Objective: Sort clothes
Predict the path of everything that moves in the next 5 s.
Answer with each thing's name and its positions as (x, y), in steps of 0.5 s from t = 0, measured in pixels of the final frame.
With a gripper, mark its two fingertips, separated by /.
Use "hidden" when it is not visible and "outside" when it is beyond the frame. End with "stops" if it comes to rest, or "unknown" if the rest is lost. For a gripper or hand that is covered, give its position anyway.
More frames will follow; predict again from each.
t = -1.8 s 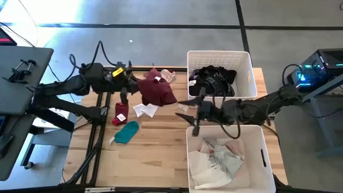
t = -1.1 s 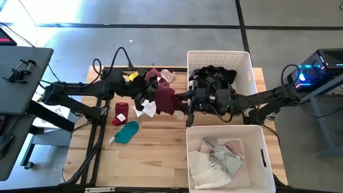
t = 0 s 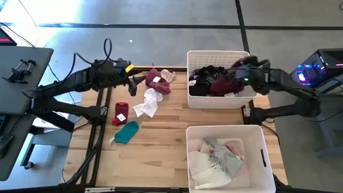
dark maroon garment: (226, 83) (230, 88) (234, 88) (235, 88) stops
dark red sock: (121, 114) (121, 114) (121, 114) (121, 114) (121, 114) (124, 111) (141, 92) (159, 88) (168, 91) (195, 85) (222, 79)
robot's left gripper: (143, 71)/(146, 77) (142, 67)/(145, 73) (142, 71)/(146, 74) (121, 101)/(125, 105) (122, 106)/(126, 109) (125, 108)/(125, 108) (141, 87)/(141, 87) (154, 81)/(154, 81) (160, 90)/(160, 90) (162, 89)/(161, 92) (162, 88)/(161, 93)
robot's right gripper: (241, 61)/(242, 61) (229, 84)/(235, 81) (208, 74)/(213, 73) (186, 82)/(191, 79) (184, 84)/(189, 81) (184, 82)/(189, 79) (185, 82)/(190, 79) (174, 100)/(176, 94) (160, 94)/(164, 90) (170, 87)/(170, 87) (227, 69)/(227, 69)

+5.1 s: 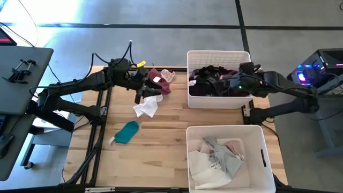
dark red sock: (227, 78) (231, 80) (234, 82) (236, 83) (237, 83) (238, 84) (238, 84) (238, 84) hidden hidden hidden
dusty rose garment: (157, 81) (157, 82) (158, 82) (159, 83) (161, 84) (162, 85) (163, 86) (164, 89) (170, 87) (176, 84) (183, 81)
robot's left gripper: (162, 89)/(161, 94) (162, 84)/(164, 88) (150, 80)/(154, 82) (151, 85)/(151, 85) (154, 70)/(154, 70) (158, 73)/(158, 73) (161, 78)/(161, 78) (161, 80)/(161, 80) (160, 77)/(160, 77) (161, 73)/(161, 73) (161, 67)/(161, 70)
robot's right gripper: (234, 71)/(234, 71) (241, 74)/(248, 74) (201, 77)/(206, 75) (193, 88)/(198, 85) (193, 88)/(198, 84) (172, 89)/(176, 83) (170, 88)/(173, 81) (173, 92)/(176, 86) (165, 103)/(167, 96) (158, 94)/(159, 90) (194, 66)/(194, 66)

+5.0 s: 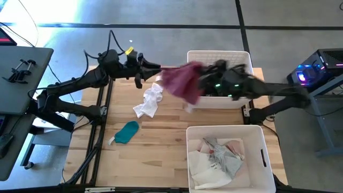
dusty rose garment: (183, 81) (220, 80) (219, 83) stops
robot's left gripper: (161, 67)/(161, 70) (160, 67)/(161, 70) (160, 66)/(161, 69) (159, 72)/(160, 75) (159, 79)/(162, 82) (160, 80)/(164, 82) (162, 80)/(165, 81) (159, 85)/(159, 85) (161, 81)/(161, 81) (159, 77)/(163, 79) (162, 76)/(166, 78)
robot's right gripper: (194, 66)/(194, 66) (237, 62)/(237, 62) (224, 79)/(225, 79) (224, 81)/(230, 79) (204, 76)/(210, 74) (197, 86)/(203, 83) stops

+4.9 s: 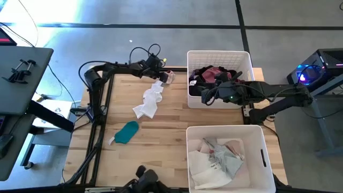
beige patterned sock: (167, 77) (166, 78) (169, 84) (168, 87) (171, 91) (190, 104) (210, 144) (221, 158) (223, 159) (225, 161) (226, 162)
robot's left gripper: (161, 76)/(166, 78) (162, 79)/(162, 80) (169, 81)/(169, 81) (170, 86)/(170, 86) (172, 87)/(171, 89) (171, 84)/(169, 90) (171, 83)/(168, 89) (155, 90)/(156, 95) (148, 99)/(151, 103) (142, 103)/(144, 106) (144, 105)/(144, 105)
robot's right gripper: (198, 87)/(203, 84) (198, 87)/(203, 84) (196, 89)/(201, 85) (170, 91)/(175, 84) (168, 90)/(169, 89) (193, 103)/(193, 103) (219, 151)/(219, 151) (227, 163)/(227, 163) (224, 165)/(225, 162) (208, 138)/(211, 136) (190, 118)/(193, 114)

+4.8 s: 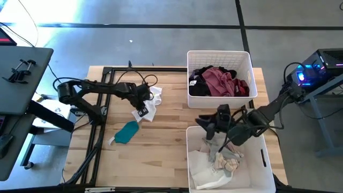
small white garment: (148, 105) (152, 101) (157, 97) (163, 94) (156, 93) (158, 96) (173, 103) (208, 148) (216, 163) (222, 168) (222, 170)
robot's left gripper: (143, 108)/(143, 108) (148, 97)/(148, 97) (157, 89)/(157, 89) (158, 88)/(158, 88) (162, 90)/(162, 90) (165, 95)/(165, 95) (163, 87)/(161, 91) (162, 84)/(160, 89) (162, 83)/(160, 88) (162, 84)/(160, 89) (162, 88)/(160, 93)
robot's right gripper: (196, 119)/(199, 116) (184, 115)/(187, 112) (173, 98)/(177, 93) (171, 93)/(176, 84) (160, 102)/(163, 93) (160, 94)/(162, 90) (174, 100)/(174, 100) (210, 146)/(210, 145) (228, 162)/(228, 161) (226, 163)/(232, 160) (218, 162)/(224, 160)

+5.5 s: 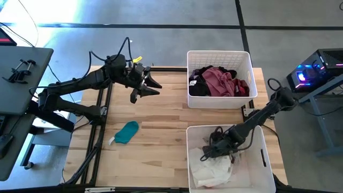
small white garment: (217, 163) (219, 161) (220, 158) stops
teal sock: (126, 132) (126, 132) (126, 132) (129, 130) (153, 114) (167, 103) (165, 102) (168, 106) (165, 103) (173, 121) (176, 125)
robot's left gripper: (162, 88)/(160, 93) (145, 99)/(145, 104) (127, 119)/(130, 122) (133, 119)/(133, 121) (156, 108)/(156, 108) (168, 93)/(168, 93) (170, 95)/(170, 95) (170, 91)/(169, 95) (168, 93)/(166, 100) (167, 99)/(167, 102) (153, 87)/(153, 90)
robot's right gripper: (213, 156)/(218, 155) (218, 146)/(222, 145) (205, 120)/(209, 118) (204, 118)/(208, 116) (207, 119)/(211, 117) (183, 112)/(186, 107) (161, 101)/(164, 96) (169, 110)/(170, 110) (184, 114)/(184, 114) (171, 111)/(175, 106) (166, 122)/(168, 115)

